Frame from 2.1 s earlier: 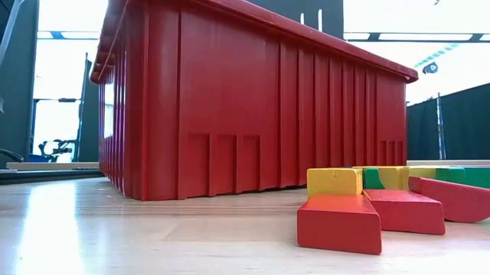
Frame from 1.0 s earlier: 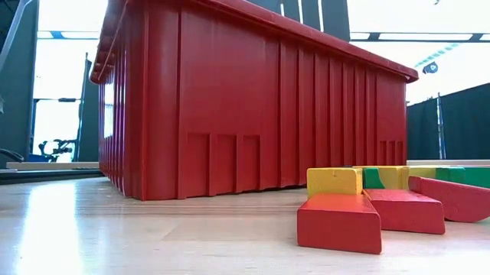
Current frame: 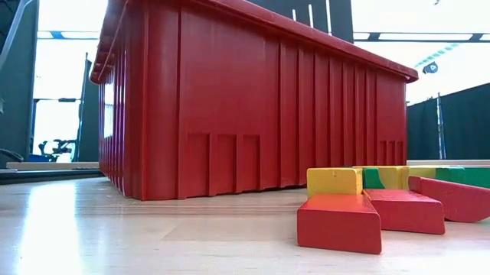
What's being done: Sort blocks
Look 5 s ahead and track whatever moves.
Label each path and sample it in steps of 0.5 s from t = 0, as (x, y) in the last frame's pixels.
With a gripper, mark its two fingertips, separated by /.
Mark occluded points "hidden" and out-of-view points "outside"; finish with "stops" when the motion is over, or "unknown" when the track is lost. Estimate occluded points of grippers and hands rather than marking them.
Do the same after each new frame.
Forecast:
black slotted divider panel: (283, 19) (277, 32) (273, 36) (270, 37) (269, 37) (270, 36) (268, 29) (268, 11) (276, 3) stops

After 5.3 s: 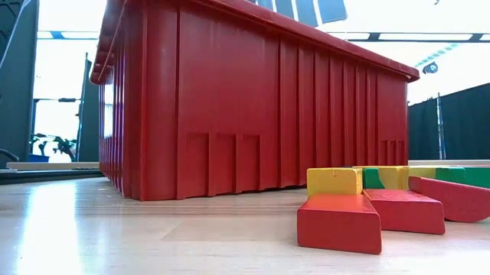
red plastic bin: (242, 99) (242, 99) (242, 99) (241, 100) (240, 101) (239, 101) (222, 105) (209, 108) stops
black slotted divider panel: (278, 3) (272, 6) (266, 8) (264, 14) (264, 21) (264, 29) (258, 50) (252, 66) (249, 58) (233, 48) (202, 52)
left gripper: outside outside outside outside outside outside outside (181, 57)/(189, 59) (187, 33)/(189, 35) (191, 12)/(185, 14) (190, 7)/(184, 8)
right gripper: outside outside outside outside outside outside outside outside (319, 1)/(327, 2) (329, 1)/(337, 4) (320, 1)/(332, 5)

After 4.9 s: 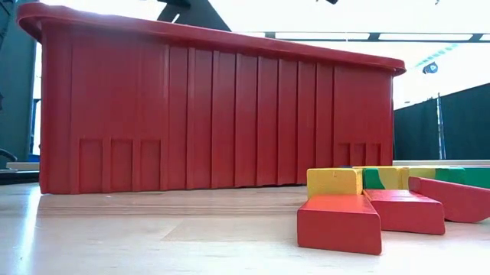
black slotted divider panel: (203, 53) (201, 47) (182, 41) (171, 37) hidden hidden hidden hidden hidden hidden hidden
left gripper: (190, 7)/(184, 8) outside outside (178, 5)/(157, 4) (180, 8)/(156, 5) (180, 11)/(156, 5) (173, 21)/(157, 11) (176, 29)/(163, 27) (165, 42)/(153, 40) (142, 53)/(132, 51) (128, 59)/(119, 57)
right gripper: (326, 0)/(334, 4) (296, 4)/(324, 10) (294, 7)/(322, 11) (294, 8)/(322, 11) (294, 8)/(322, 11) (306, 7)/(328, 12) (318, 1)/(331, 6) (310, 1)/(322, 7) (330, 17)/(338, 21) (342, 29)/(353, 35) (355, 41)/(368, 46)

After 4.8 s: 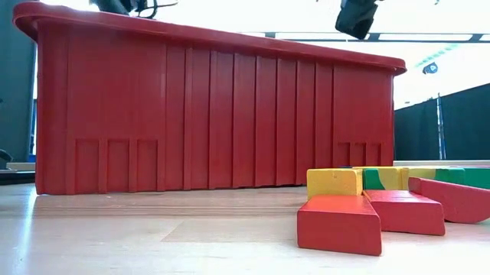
red plastic bin: (207, 107) (207, 107) (207, 107) (205, 102) (200, 100) (196, 97) (194, 96) stops
left gripper: (130, 57)/(121, 56) (124, 61)/(115, 60) (122, 65)/(113, 63) outside outside outside outside outside outside outside outside
right gripper: (351, 34)/(361, 40) (361, 50)/(377, 54) (367, 58)/(381, 60) (369, 54)/(384, 57) (370, 56)/(381, 57) (372, 57)/(378, 56) (372, 61)/(376, 60) (372, 67)/(376, 66) (371, 72)/(375, 72) stops

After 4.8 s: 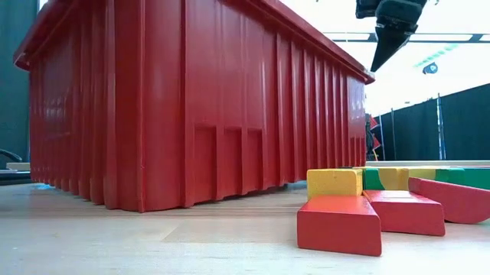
red plastic bin: (191, 93) (190, 93) (190, 93) (190, 92) (196, 90) (205, 88) (210, 87) (209, 88) (208, 88) (202, 86) (168, 81)
red rectangular block: (339, 223) (339, 223) (339, 223) (339, 223) (339, 223) (339, 223) (339, 223) (339, 223) (339, 223) (339, 223) (360, 232)
red rectangular block: (403, 211) (403, 211) (403, 211) (403, 211) (408, 212) (416, 213) (421, 214) stops
yellow cube block: (335, 192) (335, 192) (335, 192) (335, 192) (341, 193) (351, 194) (358, 194) stops
red half-round block: (455, 200) (455, 200) (455, 200) (455, 200) (460, 200) (469, 201) (474, 201) stops
green curved block: (372, 186) (372, 186) (372, 186) (372, 186) (378, 186) (388, 186) (394, 186) stops
yellow rectangular block: (384, 183) (384, 183) (384, 183) (384, 183) (395, 184) (413, 184) (423, 185) stops
right gripper: (371, 72)/(374, 72) (379, 73)/(383, 73) (377, 72)/(380, 72) (368, 70)/(372, 70) (362, 69)/(366, 69) (359, 68)/(363, 69) (357, 67)/(361, 69) (357, 70)/(361, 72) (354, 76)/(358, 77) (347, 83)/(350, 84) (330, 90)/(334, 92)

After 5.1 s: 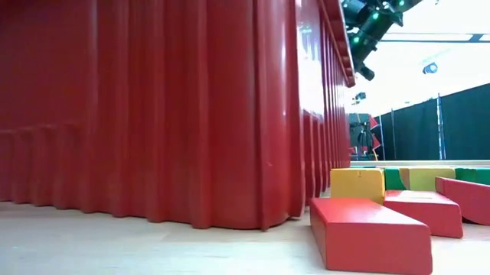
red plastic bin: (158, 79) (141, 79) (139, 79) (139, 79) (139, 79) (128, 80) (117, 80) (110, 81) stops
right gripper: (326, 92)/(330, 93) (323, 94)/(327, 95) (348, 68)/(351, 70) (350, 73)/(354, 75) (352, 79)/(356, 80) (333, 88)/(337, 90) (314, 98)/(317, 100) (298, 98)/(301, 100) (288, 73)/(291, 75) (280, 45)/(283, 48) (276, 42)/(279, 44)

